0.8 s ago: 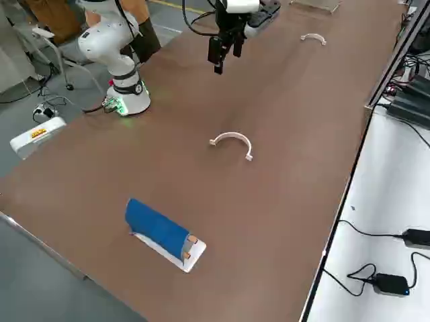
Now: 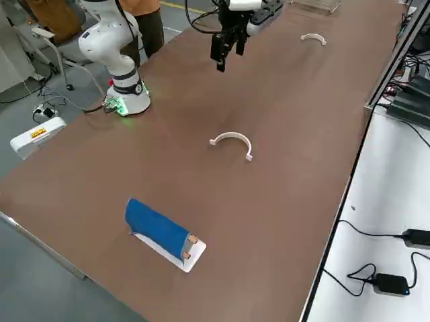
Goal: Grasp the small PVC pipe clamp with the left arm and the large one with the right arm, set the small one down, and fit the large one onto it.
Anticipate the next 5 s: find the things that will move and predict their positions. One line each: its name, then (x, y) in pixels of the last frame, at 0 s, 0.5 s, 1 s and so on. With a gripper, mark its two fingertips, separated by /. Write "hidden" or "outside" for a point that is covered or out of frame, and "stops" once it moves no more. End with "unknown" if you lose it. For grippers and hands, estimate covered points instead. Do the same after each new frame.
large white pipe clamp: (232, 144) (232, 144) (232, 144) (232, 144) (232, 144) (232, 144) (232, 144) (231, 144) (230, 144) (242, 125) (262, 95)
small white pipe clamp: (314, 39) (314, 39) (314, 39) (314, 39) (310, 41) (299, 46) (289, 51) (282, 59) (279, 71) (277, 76) (277, 77)
left gripper: (221, 71)/(240, 55) (226, 85)/(242, 69) (230, 98)/(245, 83) (232, 110)/(246, 95) (233, 120)/(245, 107) (234, 127)/(242, 117) (234, 134)/(239, 128) (235, 138)/(238, 134) (236, 137)/(239, 133) (248, 119)/(251, 115) (267, 89)/(270, 85)
right gripper: outside outside (316, 34)/(320, 28) (316, 37)/(319, 32) (311, 41)/(314, 37) (301, 46)/(303, 42) (291, 51)/(293, 47) (284, 59)/(286, 55) (281, 71)/(283, 67) (293, 59)/(296, 55) (315, 32)/(318, 26)

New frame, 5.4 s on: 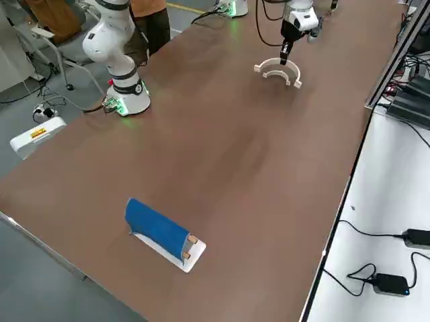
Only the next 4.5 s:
left gripper: (283, 64)/(285, 60) (282, 65)/(284, 61) (280, 65)/(282, 61) (279, 65)/(281, 62) (280, 66)/(283, 62) (281, 66)/(284, 62) (281, 64)/(287, 58) (279, 59)/(290, 49) (277, 54)/(294, 39) (225, 60)/(248, 44)

